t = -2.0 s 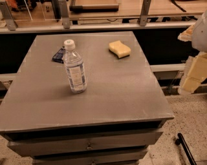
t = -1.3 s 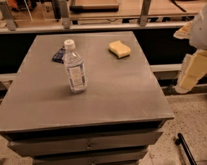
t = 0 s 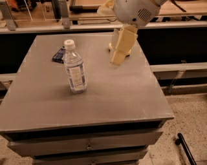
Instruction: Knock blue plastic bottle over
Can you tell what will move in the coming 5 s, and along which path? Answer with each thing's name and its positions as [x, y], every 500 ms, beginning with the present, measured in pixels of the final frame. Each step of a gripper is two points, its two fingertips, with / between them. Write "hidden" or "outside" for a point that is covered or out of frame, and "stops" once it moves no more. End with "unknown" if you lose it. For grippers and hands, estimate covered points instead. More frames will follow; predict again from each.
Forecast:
robot gripper: [113, 67]/[98, 12] [107, 69]/[95, 15] [91, 70]/[84, 20] [78, 70]/[76, 24] [79, 72]/[77, 27] [80, 79]/[81, 38] [80, 82]/[83, 42] [76, 82]/[79, 42] [73, 82]/[75, 42] [72, 83]/[72, 42] [67, 79]/[69, 46]

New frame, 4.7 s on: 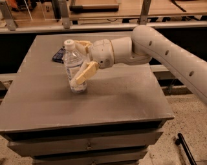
clear plastic bottle with blue label: [75, 69] [74, 68] [73, 67] [73, 65] [79, 61] [82, 58] [83, 57] [98, 64] [107, 68] [110, 72] [104, 78]
robot gripper: [72, 84]/[72, 43] [65, 77]/[67, 48] [62, 72]/[65, 51] [62, 69]/[65, 49] [64, 67]/[69, 44] [66, 65]/[71, 41] [66, 65]/[72, 40] [84, 70]/[87, 49] [94, 75]/[96, 54] [96, 79]/[98, 58] [90, 84]/[93, 64]

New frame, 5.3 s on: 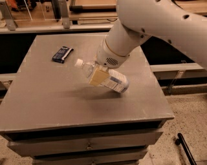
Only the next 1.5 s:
clear plastic bottle with blue label: [104, 77] [103, 82] [100, 86] [100, 86]
robot gripper: [89, 83]/[93, 63] [89, 89]/[93, 61] [92, 97]/[98, 53] [102, 97]/[104, 50]

